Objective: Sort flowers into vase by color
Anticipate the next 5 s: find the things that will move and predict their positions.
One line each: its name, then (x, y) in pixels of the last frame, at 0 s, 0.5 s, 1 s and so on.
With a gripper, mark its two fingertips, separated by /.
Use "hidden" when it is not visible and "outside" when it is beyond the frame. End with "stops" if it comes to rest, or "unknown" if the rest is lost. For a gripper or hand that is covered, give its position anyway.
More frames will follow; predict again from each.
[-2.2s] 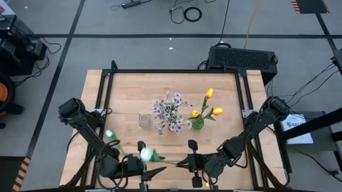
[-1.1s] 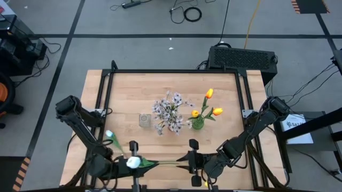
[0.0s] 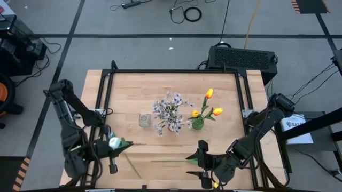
white tulip with green stem: (126, 143) (120, 127) (122, 115) (124, 108) (129, 111) (130, 111) (131, 113) (133, 115) stops
robot's left gripper: (133, 143)/(134, 144) (127, 128)/(128, 129) (126, 109)/(126, 109) (130, 110)/(130, 111) (135, 111)/(135, 111) (135, 111)/(135, 111) (136, 113)/(137, 114) (136, 113)/(139, 117) (134, 119)/(137, 127) (130, 136)/(130, 144) (123, 160)/(123, 167)
robot's right gripper: (186, 172)/(186, 160) (188, 175)/(187, 163) (188, 175)/(187, 162) (188, 175)/(187, 162) (188, 175)/(187, 162) (188, 175)/(187, 162) (188, 175)/(187, 162) (188, 175)/(187, 162) (188, 176)/(188, 163) (190, 178)/(189, 165) (190, 178)/(189, 165)

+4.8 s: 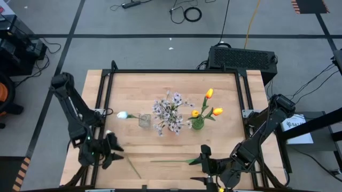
white tulip with green stem: (122, 151) (122, 151) (122, 151) (126, 145) (131, 141) (131, 141) (131, 141) (131, 141) (131, 140) (131, 140) (132, 146)
robot's left gripper: (124, 151)/(124, 158) (125, 160)/(127, 164) (121, 155)/(125, 158) (121, 143)/(126, 146) (129, 140)/(134, 144) (128, 143)/(133, 144) (128, 142)/(133, 142) (130, 142)/(135, 141) (128, 140)/(133, 139) (130, 139)/(130, 139) (131, 143)/(132, 143)

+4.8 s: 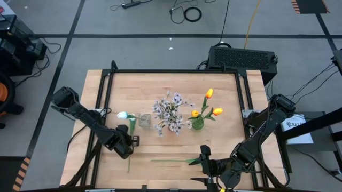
white tulip with green stem: (131, 117) (139, 120) (147, 121) stops
white tulip with green stem: (131, 140) (134, 156) (134, 163) (131, 180) (130, 179) (128, 177) stops
robot's left gripper: (131, 140)/(131, 140) (133, 156)/(133, 156) (132, 169)/(132, 169) (130, 185)/(130, 185) (136, 179)/(136, 179) stops
robot's right gripper: (190, 179)/(189, 166) (190, 179)/(189, 166) (190, 179)/(189, 166) (175, 173)/(175, 161) (156, 155)/(159, 148) (154, 149)/(154, 148) (154, 137)/(154, 137) (154, 130)/(154, 130) (153, 129)/(153, 129) stops

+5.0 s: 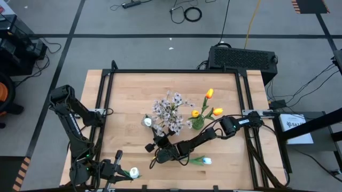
white tulip with green stem: (128, 176) (129, 173) (127, 158) (125, 142) (119, 113) (129, 102) (135, 99) (138, 101) (137, 106) (135, 111) (135, 116)
robot's left gripper: (133, 180)/(133, 180) (134, 178)/(134, 178) (134, 174)/(134, 174) (131, 149)/(131, 149) (127, 117)/(127, 118) (136, 107)/(136, 107) (140, 103)/(140, 103) (143, 105)/(143, 105) (142, 108)/(145, 113) (138, 111)/(141, 116) (139, 113)/(141, 125)
robot's right gripper: (153, 127)/(153, 127) (152, 127)/(152, 127) (151, 135)/(151, 135) (160, 160)/(160, 160) (183, 164)/(183, 164) (189, 160)/(189, 160) (180, 152)/(180, 152) (178, 147)/(178, 147) stops

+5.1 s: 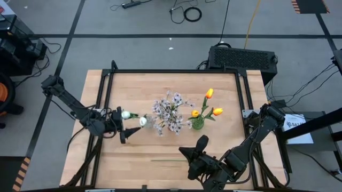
robot's left gripper: (138, 115)/(141, 128) (135, 122)/(138, 135) (136, 125)/(140, 138) (138, 124)/(143, 135) (143, 131)/(146, 141) (147, 131)/(150, 137) (150, 129)/(152, 134) (150, 127)/(153, 132) (149, 140)/(150, 145) (139, 128)/(141, 132) (138, 118)/(141, 123)

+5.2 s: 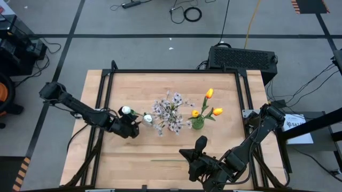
robot's left gripper: (138, 117)/(141, 122) (140, 120)/(142, 125) (139, 123)/(141, 130) (141, 120)/(143, 132) (141, 117)/(142, 130) (142, 114)/(142, 127) (144, 113)/(142, 126) (145, 112)/(143, 126) stops
robot's right gripper: (179, 150)/(179, 150) (180, 150)/(180, 150) (180, 150)/(180, 150) (179, 155)/(179, 155) (177, 156)/(177, 156) (177, 157)/(177, 157) stops

